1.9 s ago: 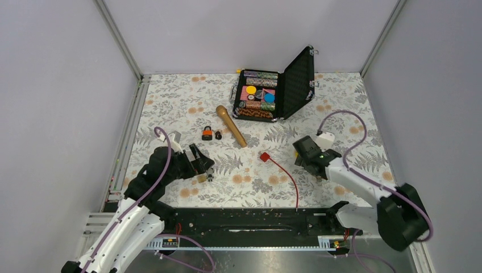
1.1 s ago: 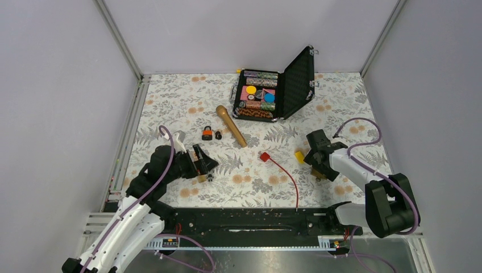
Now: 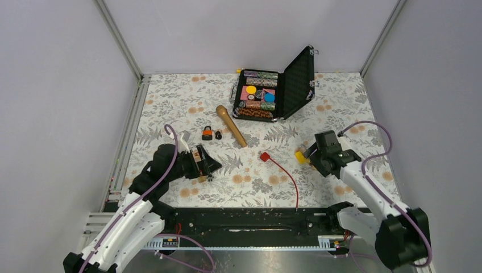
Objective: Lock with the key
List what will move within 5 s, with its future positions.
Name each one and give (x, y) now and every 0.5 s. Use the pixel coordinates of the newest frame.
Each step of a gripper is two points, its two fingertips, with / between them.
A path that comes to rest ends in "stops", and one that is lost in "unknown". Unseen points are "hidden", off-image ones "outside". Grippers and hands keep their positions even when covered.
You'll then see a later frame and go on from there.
large brass padlock: (310, 157) (290, 151) (264, 143) (258, 138) (256, 137) (255, 137) (250, 144) (237, 153) (240, 162) (240, 168) (240, 156)
small silver key: hidden hidden hidden hidden (266, 151) (265, 152) (257, 158) (251, 159) (251, 173) (250, 181) (243, 173)
robot's left gripper: (205, 168)/(221, 165) (217, 163)/(230, 162) (239, 149)/(250, 148) (242, 136)/(251, 131) (246, 127)/(250, 123) (251, 124)/(252, 122) (248, 130)/(249, 130) (238, 142)/(239, 142) (239, 157)/(240, 158) (238, 163)/(239, 165) (226, 142)/(238, 161)
robot's right gripper: (307, 156)/(318, 168) (291, 149)/(298, 162) (267, 140)/(270, 152) (262, 136)/(263, 149) (261, 135)/(262, 148) (260, 137)/(260, 149) (266, 144)/(272, 152) (261, 147)/(272, 144) (244, 160)/(249, 148) (242, 161)/(242, 161) (246, 147)/(247, 147)

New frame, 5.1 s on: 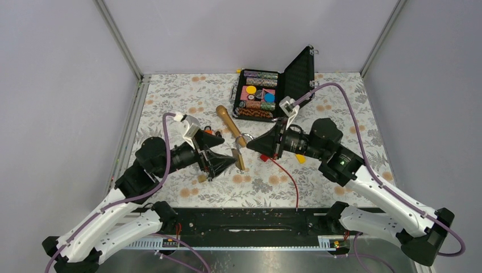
large brass padlock: (240, 154) (243, 139) (249, 139) (248, 136) (252, 135) (252, 134) (245, 144) (247, 159) (247, 160) (244, 156) (243, 151)
small silver key: (242, 172) hidden (245, 156) (244, 154) (247, 152) hidden hidden hidden hidden hidden hidden
robot's left gripper: (225, 140)/(238, 158) (234, 136)/(246, 149) (243, 140)/(246, 143) (238, 136)/(248, 143) (246, 138)/(249, 139) (249, 138)/(251, 139) (239, 148)/(241, 150) (241, 162)/(243, 165) (243, 163)/(244, 166) (245, 149)/(250, 166) (245, 145)/(247, 157)
robot's right gripper: (248, 143)/(248, 143) (251, 132)/(251, 132) (254, 130)/(254, 130) (255, 131)/(255, 131) (254, 130)/(254, 130) (253, 130)/(253, 130) (255, 144)/(263, 137) (254, 148)/(264, 137) (251, 150)/(252, 150) (252, 143)/(252, 143) (259, 136)/(259, 136)

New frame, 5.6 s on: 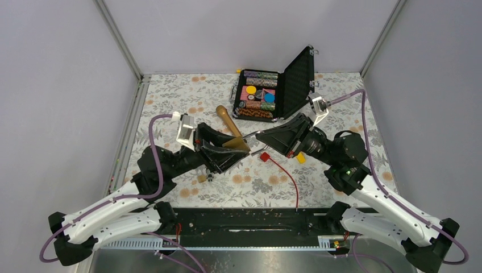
large brass padlock: (242, 146) (242, 146) (247, 157) (251, 163) (251, 167) (250, 170) (249, 170) (247, 167) (250, 167) (258, 175) (261, 186)
robot's left gripper: (247, 142)/(249, 151) (248, 144)/(249, 147) (249, 152)/(250, 155) (256, 162)/(257, 165) (258, 167)/(258, 170) (254, 173)/(254, 176) (256, 172)/(257, 175) (258, 169)/(258, 172) (253, 166)/(254, 170) (251, 156)/(258, 178) (261, 174)/(260, 191)
robot's right gripper: (257, 133)/(257, 133) (257, 137)/(257, 131) (268, 160)/(272, 149) (269, 160)/(270, 156) (267, 167)/(268, 160) (266, 171)/(266, 170) (266, 170)/(266, 169) (262, 165)/(262, 165) (257, 162)/(257, 162) (273, 172)/(273, 172) (269, 182)/(269, 181)

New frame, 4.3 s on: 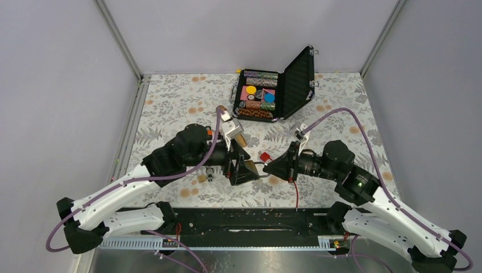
large brass padlock: (254, 168) (262, 183) (259, 188) (258, 173) (252, 145) (251, 136) (251, 134) (251, 133) (248, 132) (247, 128) (263, 134)
robot's left gripper: (251, 158)/(260, 176) (258, 163)/(260, 187) (261, 183)/(259, 193) (260, 178)/(261, 181) (255, 142)/(256, 145) (257, 134)/(258, 137) (256, 132)/(257, 135) (257, 133)/(258, 136) (255, 132)/(256, 135) (245, 125)/(246, 127) (267, 136)/(270, 137)
robot's right gripper: (264, 167)/(264, 167) (273, 180)/(273, 180) (267, 182)/(267, 182) (262, 181)/(266, 160) (259, 164)/(263, 149) (250, 153)/(250, 149) (249, 152)/(248, 148) (249, 153)/(249, 147) (249, 152)/(249, 152) (257, 164)/(257, 164) (284, 146)/(284, 146)

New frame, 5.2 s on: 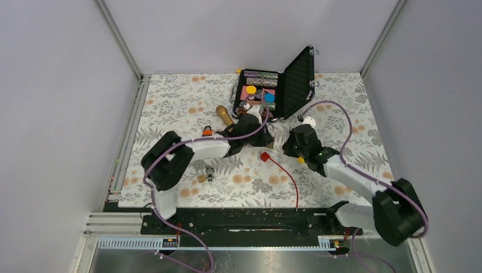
red cable lock: (283, 173) (283, 173) (283, 173) (283, 173) (282, 174) (279, 176) (274, 174) (265, 183) (266, 178) (263, 173) (258, 167)
robot's left gripper: (270, 139)/(273, 139) (272, 137)/(274, 136) (264, 135)/(275, 132) (241, 128)/(259, 125) (219, 129)/(238, 127) (212, 135)/(232, 133) (214, 140)/(232, 139) (235, 153)/(249, 154) (240, 164)/(247, 165) (242, 167)/(244, 167) (236, 158)/(238, 158)
robot's right gripper: (284, 146)/(284, 146) (279, 142)/(280, 142) (279, 139)/(289, 141) (282, 156)/(294, 157) (270, 160)/(279, 158) (274, 159)/(274, 159) (264, 156)/(264, 156) (250, 170)/(250, 170) (250, 166)/(250, 166) (249, 165)/(249, 165) (255, 178)/(264, 159)

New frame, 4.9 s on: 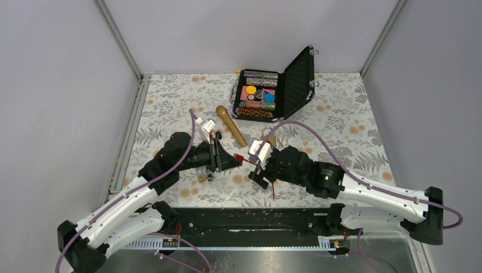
red cable lock: (260, 169) (254, 162) (249, 158) (252, 158) (249, 159) (248, 156) (251, 154) (251, 154) (246, 159) (241, 161) (242, 160)
robot's left gripper: (239, 162)/(241, 163) (229, 156)/(231, 157) (227, 157)/(229, 158) (210, 145)/(224, 156) (229, 146)/(239, 163) (239, 161)/(243, 172) (238, 167)/(242, 180) (238, 173)/(239, 177) (244, 172)/(245, 176) (247, 171)/(247, 176) (247, 166)/(247, 171)
robot's right gripper: (249, 174)/(258, 156) (263, 177)/(274, 161) (263, 171)/(269, 164) (269, 157)/(269, 157) (268, 151)/(268, 151) (271, 146)/(271, 146) (272, 145)/(272, 145) (273, 146)/(273, 146) (255, 149)/(255, 149) (241, 150)/(241, 149) (243, 149)/(243, 149)

